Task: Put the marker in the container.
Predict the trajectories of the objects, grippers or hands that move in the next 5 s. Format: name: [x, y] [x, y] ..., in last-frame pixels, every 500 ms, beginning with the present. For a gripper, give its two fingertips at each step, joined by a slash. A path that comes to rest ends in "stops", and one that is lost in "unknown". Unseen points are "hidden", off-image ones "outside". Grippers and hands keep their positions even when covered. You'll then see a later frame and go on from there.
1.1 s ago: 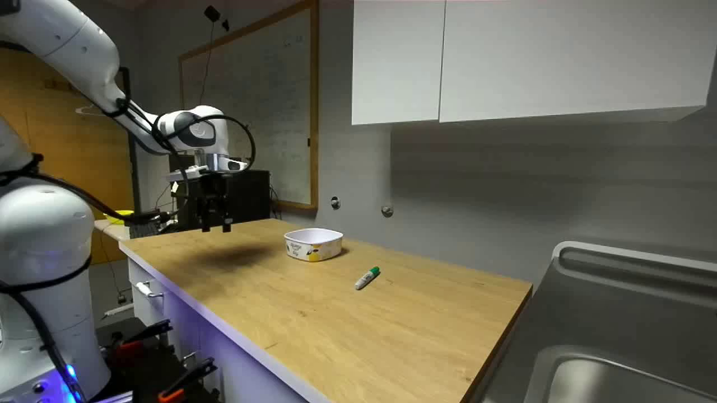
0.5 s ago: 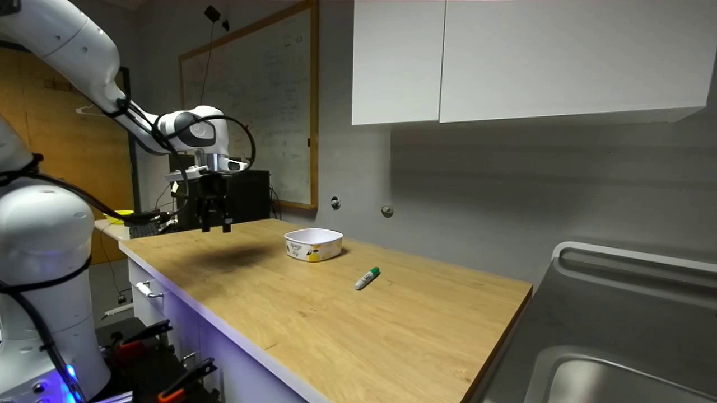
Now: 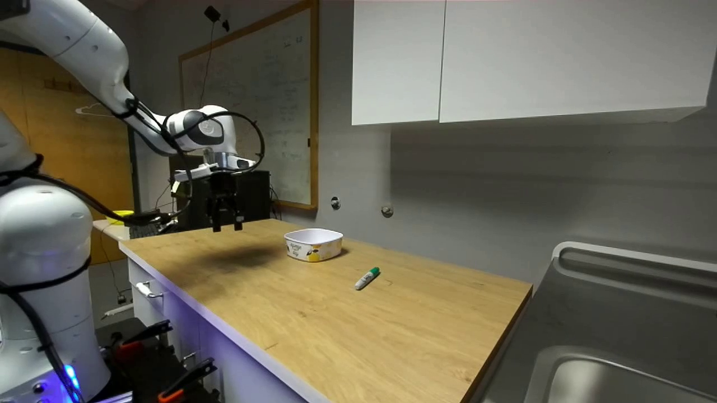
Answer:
gripper: [239, 228]/[219, 229] [277, 223]/[255, 224] [320, 226]/[295, 226] [350, 233]/[323, 232] [363, 259]/[334, 253] [362, 282]/[332, 274] [362, 277]/[332, 270] [366, 259]/[336, 255] [379, 262]/[348, 260] [385, 272]/[354, 268] [384, 284]/[358, 280]

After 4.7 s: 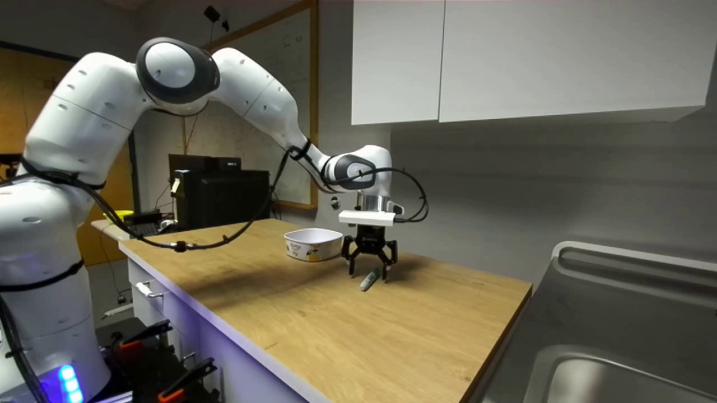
green-capped marker: [370, 280] [368, 276] [367, 273] [358, 264] [321, 237] [288, 215] [270, 208] [284, 208] [295, 218] [306, 228] [314, 236]
gripper: [384, 278]/[354, 274] [383, 284]/[362, 281] [375, 283]/[372, 283] [361, 276]/[357, 276] [323, 245]/[320, 245] [293, 223]/[290, 224] [278, 216]/[275, 217] [290, 216]/[288, 217] [308, 225]/[305, 225] [316, 238]/[313, 238] [323, 235]/[307, 237]

